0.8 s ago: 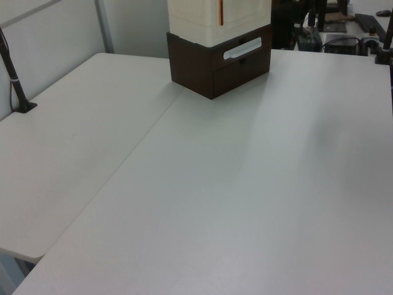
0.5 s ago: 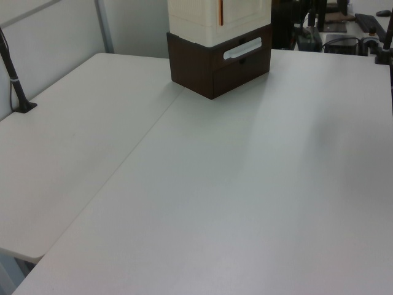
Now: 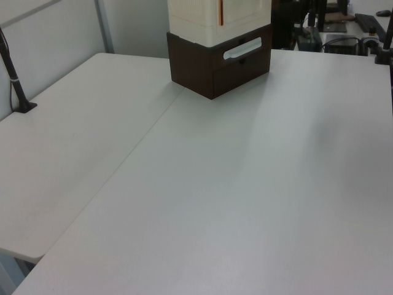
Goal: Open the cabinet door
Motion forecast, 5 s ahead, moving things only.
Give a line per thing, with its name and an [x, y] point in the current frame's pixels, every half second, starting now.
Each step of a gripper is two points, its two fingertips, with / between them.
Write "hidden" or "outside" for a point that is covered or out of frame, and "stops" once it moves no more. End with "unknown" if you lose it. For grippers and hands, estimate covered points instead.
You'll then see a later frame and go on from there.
cream cabinet door with orange handle: [239, 12] [239, 12] [239, 12] [239, 12] [239, 12] [239, 12] [238, 12] [240, 12] [249, 14] [258, 16] [265, 17]
gripper: [312, 25]/[299, 34] [292, 21]/[279, 29] [261, 19]/[246, 24] [247, 6]/[232, 10] [233, 8]/[218, 12] [225, 13]/[216, 16] [222, 14]/[219, 15] [224, 16]/[221, 16] [253, 26]/[249, 28] [285, 37]/[273, 43] [307, 29]/[295, 37]

